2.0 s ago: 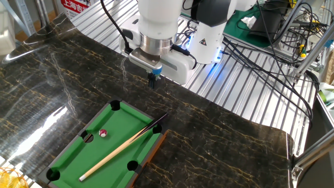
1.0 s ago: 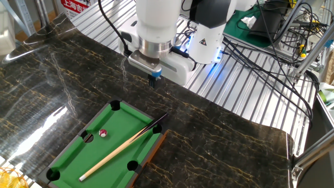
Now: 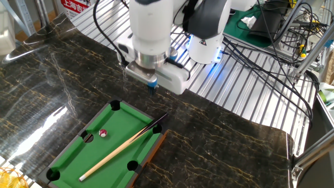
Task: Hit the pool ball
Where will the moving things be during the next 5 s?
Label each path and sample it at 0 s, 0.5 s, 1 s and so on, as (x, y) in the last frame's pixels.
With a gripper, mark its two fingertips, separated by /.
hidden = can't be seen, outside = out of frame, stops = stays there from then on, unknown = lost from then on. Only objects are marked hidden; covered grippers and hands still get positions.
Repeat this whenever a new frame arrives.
gripper: (152, 93)/(152, 93) (151, 101)/(151, 101) (148, 105)/(148, 105) (148, 105)/(148, 105) (149, 105)/(149, 105) (149, 104)/(149, 104) (152, 104)/(152, 104) (152, 104)/(152, 104) (156, 106)/(156, 106) (166, 112)/(166, 112) (162, 114)/(162, 114)

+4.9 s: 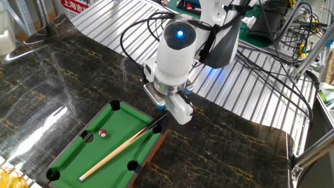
gripper: (163, 113)/(163, 113) (161, 116)/(161, 116) (161, 116)/(161, 116) (161, 116)/(161, 116) (161, 116)/(161, 116) (162, 117)/(162, 117) (162, 117)/(162, 117) (162, 117)/(162, 117) (162, 117)/(162, 117) (154, 110)/(169, 127) (154, 111)/(169, 127)

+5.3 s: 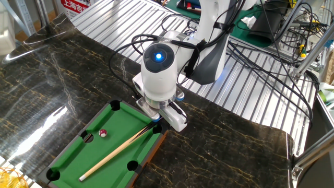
wooden pool cue: (124, 146) (124, 146) (124, 146) (124, 146) (124, 147) (124, 147) (124, 147) (125, 145) (125, 142) (127, 140) (135, 136)
gripper: (154, 111)/(169, 127) (153, 111)/(169, 127) (153, 111)/(169, 127) (153, 112)/(169, 127) (153, 112)/(169, 127) (153, 112)/(169, 127) (153, 112)/(169, 127) (161, 118)/(163, 120) (164, 112)/(166, 114) (169, 112)/(171, 115) (178, 113)/(180, 116)

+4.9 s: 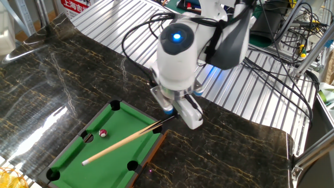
wooden pool cue: (131, 138) (143, 130) (152, 123) (159, 122) (162, 125) (162, 126) (162, 127) (162, 128) (162, 132) (165, 137) (169, 134)
gripper: (175, 113)/(177, 116) (186, 112)/(187, 115) (194, 113)/(195, 116) (203, 111)/(204, 114) (206, 115)/(207, 118) (211, 120)/(211, 123) (211, 122)/(212, 125) (211, 124)/(212, 127) (210, 123)/(211, 127) (212, 124)/(213, 127) (217, 125)/(217, 128)

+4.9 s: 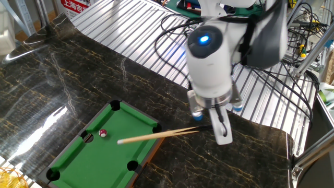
wooden pool cue: (169, 134) (170, 134) (168, 134) (166, 135) (165, 133) (163, 131) (162, 128) (160, 125) (159, 123) stops
gripper: (216, 125)/(216, 128) (220, 125)/(220, 128) (220, 127)/(220, 131) (215, 131)/(216, 135) (212, 125)/(213, 128) (211, 122)/(212, 125) (207, 117)/(208, 121) (205, 115)/(206, 118) (205, 112)/(205, 115) stops

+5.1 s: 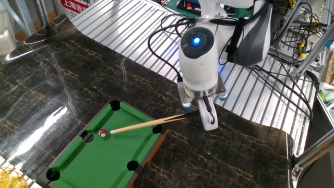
wooden pool cue: (158, 122) (157, 122) (155, 121) (155, 122) (150, 124) (145, 125) (150, 126) (157, 123) stops
gripper: (203, 111)/(204, 114) (202, 111)/(203, 114) (200, 110)/(201, 114) (200, 111)/(201, 114) (197, 112)/(198, 115) (190, 113)/(191, 116) (196, 115)/(197, 118) (199, 111)/(200, 114) (201, 104)/(203, 107) stops

